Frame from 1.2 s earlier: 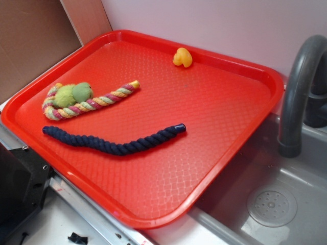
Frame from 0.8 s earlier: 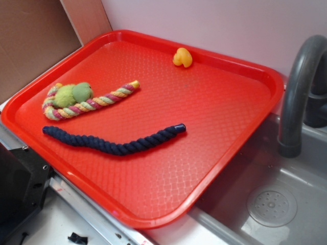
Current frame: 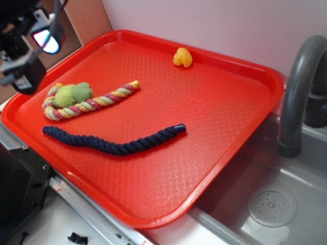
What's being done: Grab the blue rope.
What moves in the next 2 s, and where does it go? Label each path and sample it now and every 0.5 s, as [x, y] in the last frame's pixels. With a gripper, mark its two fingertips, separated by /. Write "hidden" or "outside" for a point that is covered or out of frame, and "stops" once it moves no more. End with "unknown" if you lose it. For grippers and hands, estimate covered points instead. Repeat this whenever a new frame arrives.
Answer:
dark blue rope: [114, 147] [114, 147] [114, 147] [115, 143] [113, 136]
robot's right gripper: [62, 47]/[47, 76] [94, 87]/[77, 119] [111, 121]/[96, 154] [119, 136]/[108, 162] [118, 140]/[113, 153]

